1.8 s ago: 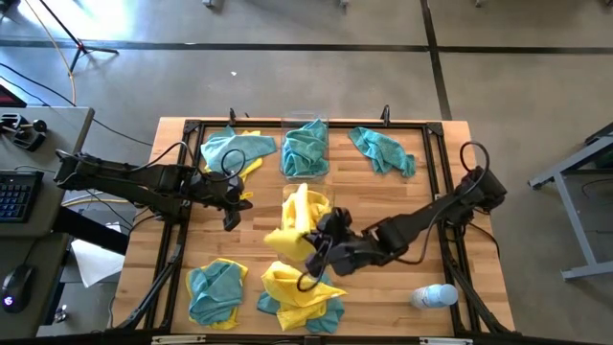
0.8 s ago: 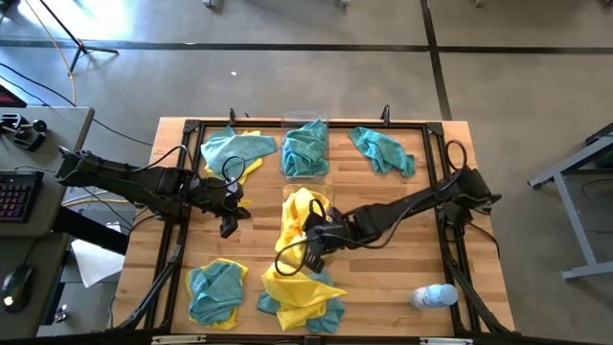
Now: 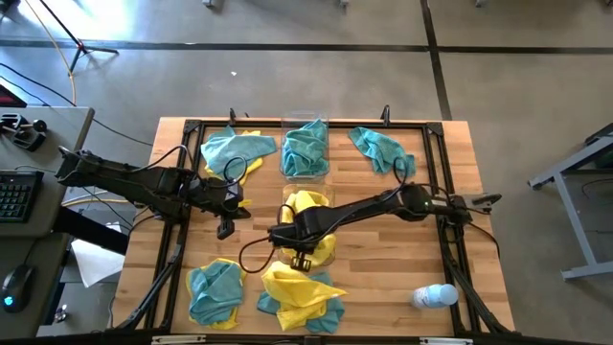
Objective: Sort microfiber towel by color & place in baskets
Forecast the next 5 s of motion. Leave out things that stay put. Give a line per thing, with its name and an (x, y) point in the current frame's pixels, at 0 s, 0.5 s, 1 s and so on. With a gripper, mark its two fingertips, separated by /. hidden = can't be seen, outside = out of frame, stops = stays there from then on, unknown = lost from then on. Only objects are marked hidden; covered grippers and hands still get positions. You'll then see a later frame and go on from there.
robot's left gripper: (250, 217)/(250, 217) (250, 217)/(250, 217) (250, 217)/(250, 217) (250, 218)/(250, 218) (262, 228)/(262, 228) (278, 267)/(278, 267) (288, 288)/(288, 290) (289, 285)/(288, 293) (288, 284)/(288, 284) (268, 279)/(268, 279) (271, 276)/(272, 285)
robot's right gripper: (304, 246)/(304, 246) (299, 252)/(300, 248) (294, 245)/(299, 236) (316, 231)/(316, 230) (351, 231)/(351, 231) (369, 229)/(369, 229) (376, 229)/(376, 229) stops

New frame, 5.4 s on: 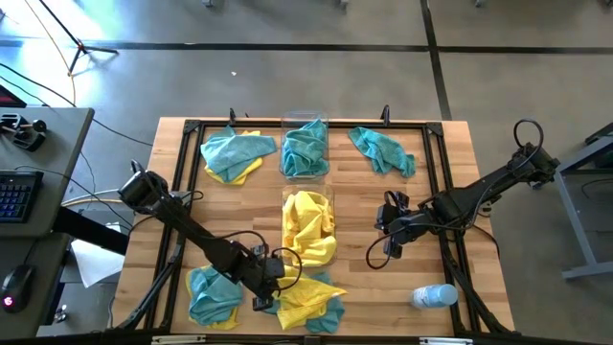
yellow microfiber towel: (299, 294) (294, 293) (296, 221) (305, 218) (312, 217) (313, 218) (316, 217) stops
robot's left gripper: (276, 279)/(276, 286) (276, 275)/(276, 276) (276, 207)/(276, 207) (291, 204)/(291, 204) (305, 226)/(305, 226) (313, 228)/(313, 230) (321, 228)/(323, 236) (323, 217)/(325, 227) (316, 211)/(318, 219) (319, 221)/(319, 223) (320, 228)/(320, 235)

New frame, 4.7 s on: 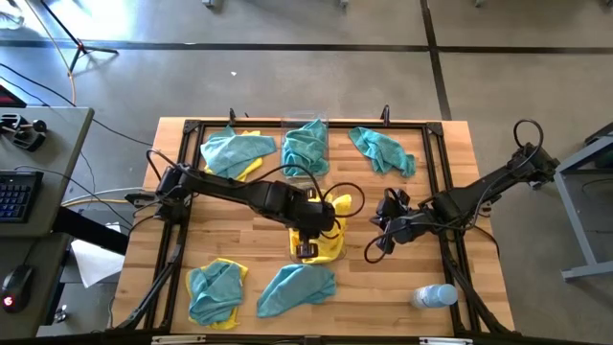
robot's left gripper: (319, 226)/(319, 230) (320, 233)/(320, 238) (305, 200)/(305, 200) (296, 185)/(296, 185) (335, 221)/(335, 221) (298, 199)/(298, 199) (322, 212)/(322, 212) (322, 224)/(322, 225) (328, 225)/(329, 231) (322, 219)/(323, 228) (319, 225)/(320, 236)
robot's right gripper: (370, 221)/(370, 221) (370, 221)/(370, 221) (371, 221)/(371, 221) (370, 220)/(370, 220) (370, 219)/(370, 219) (370, 218)/(370, 218) (369, 214)/(369, 214) (369, 217)/(369, 217) (369, 219)/(369, 219) (369, 218)/(369, 218) (359, 229)/(359, 229)

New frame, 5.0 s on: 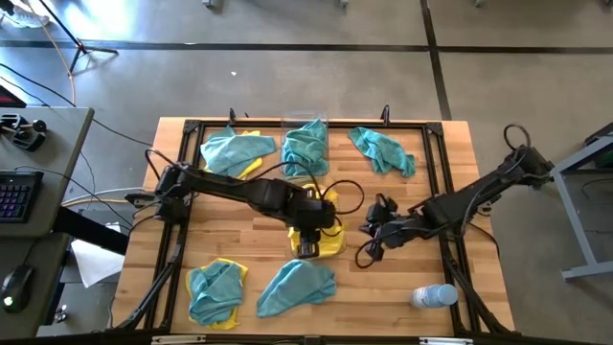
teal microfiber towel: (215, 292) (215, 292) (215, 292) (215, 292) (215, 292) (222, 275) (230, 252) (245, 222) (282, 157) (299, 137) (302, 146)
robot's left gripper: (319, 225)/(320, 236) (302, 228)/(303, 239) (278, 232)/(279, 242) (240, 252)/(245, 259) (218, 274)/(224, 280) (220, 287)/(221, 290) (210, 264)/(210, 264) (235, 218)/(235, 218) (278, 145)/(278, 145) (299, 130)/(299, 130) (308, 146)/(308, 147)
robot's right gripper: (359, 229)/(359, 229) (344, 254)/(344, 254) (351, 257)/(351, 257) (354, 259)/(354, 259) (353, 253)/(353, 253) (352, 247)/(352, 247) (371, 247)/(371, 247) (371, 242)/(371, 242) (366, 223)/(366, 223) (364, 201)/(364, 201) (364, 195)/(364, 195)

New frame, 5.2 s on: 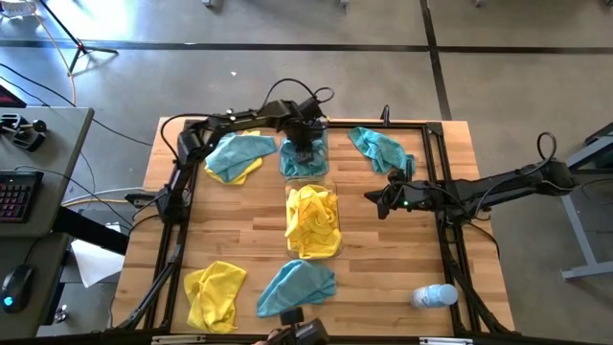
robot's left gripper: (308, 149)/(308, 151) (310, 142)/(311, 149) (305, 127)/(307, 134) (317, 137)/(317, 144) (310, 140)/(310, 140) (313, 146)/(313, 146) (306, 135)/(306, 135) (291, 152)/(291, 152) (257, 201)/(257, 201) (236, 254)/(236, 254) (213, 283)/(216, 284)
robot's right gripper: (364, 195)/(364, 195) (365, 194)/(365, 194) (365, 192)/(365, 192) (366, 189)/(366, 189) (366, 191)/(366, 191) (367, 191)/(367, 191) (367, 191)/(367, 191) (367, 185)/(367, 185) stops

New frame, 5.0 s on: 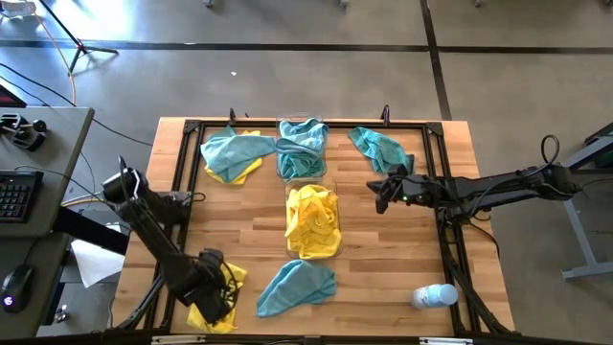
yellow microfiber towel: (214, 296) (216, 300) (232, 292) (267, 264) (309, 230) (338, 250) (306, 244) (318, 227) (320, 235) stops
robot's left gripper: (213, 283)/(216, 284) (209, 301)/(221, 305) (226, 306)/(228, 307) (254, 258)/(254, 258) (303, 225)/(303, 225) (337, 245)/(337, 245) (303, 233)/(303, 233) (320, 211)/(320, 211) (323, 239)/(323, 239) (321, 243)/(321, 243) (320, 240)/(322, 246)
robot's right gripper: (366, 184)/(366, 184) (369, 189)/(369, 189) (369, 189)/(369, 189) (375, 195)/(375, 195) (377, 199)/(377, 199) stops

